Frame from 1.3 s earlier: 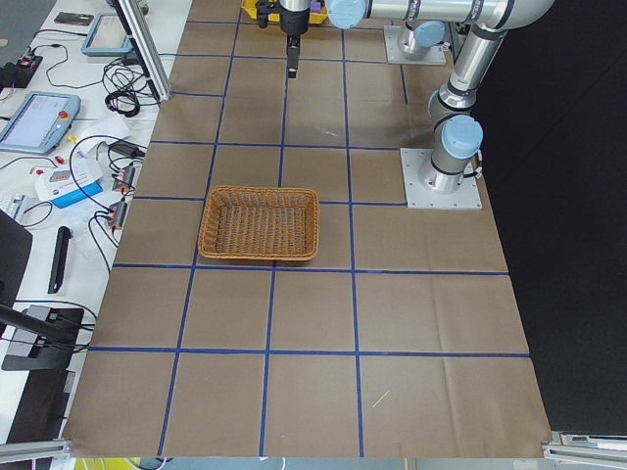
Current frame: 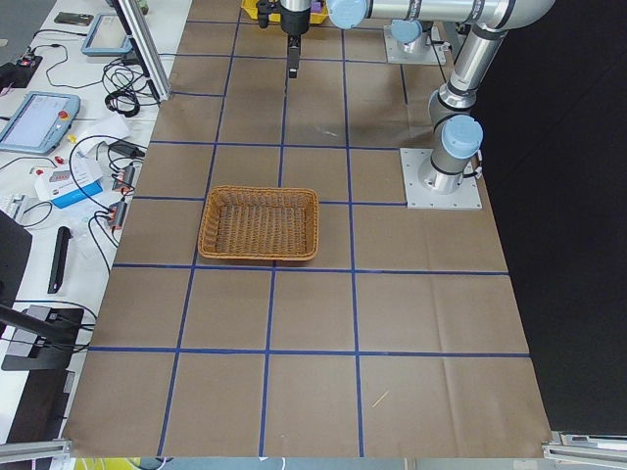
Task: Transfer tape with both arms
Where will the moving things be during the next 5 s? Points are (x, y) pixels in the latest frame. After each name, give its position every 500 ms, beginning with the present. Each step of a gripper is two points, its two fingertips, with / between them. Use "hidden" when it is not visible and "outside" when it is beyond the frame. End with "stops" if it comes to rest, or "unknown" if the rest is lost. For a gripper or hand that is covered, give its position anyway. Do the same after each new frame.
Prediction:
black robot gripper: (293, 77)/(293, 75) (293, 77)/(293, 75) (293, 77)/(293, 75) (293, 77)/(293, 75) (293, 77)/(293, 75) (292, 80)/(294, 76) (290, 83)/(294, 76) (290, 88)/(296, 79) (297, 100)/(299, 90) (302, 111)/(302, 101) (299, 120)/(297, 110)

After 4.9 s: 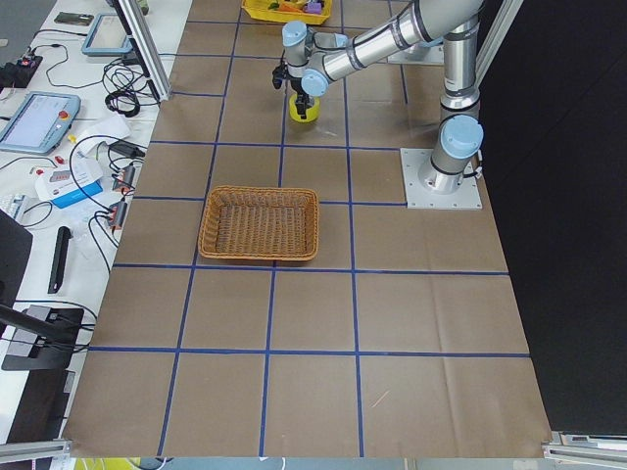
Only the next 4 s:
yellow tape roll: (304, 107) (291, 111) (278, 116) (266, 122) (264, 162) (262, 202) (261, 226) stops
black robot gripper: (303, 118)/(300, 109) (289, 123)/(288, 115) (276, 128)/(276, 121) (263, 135)/(264, 128) (259, 165)/(262, 161) (255, 196)/(260, 194) (261, 181)/(265, 181) (281, 98)/(281, 96) (291, 72)/(291, 70)

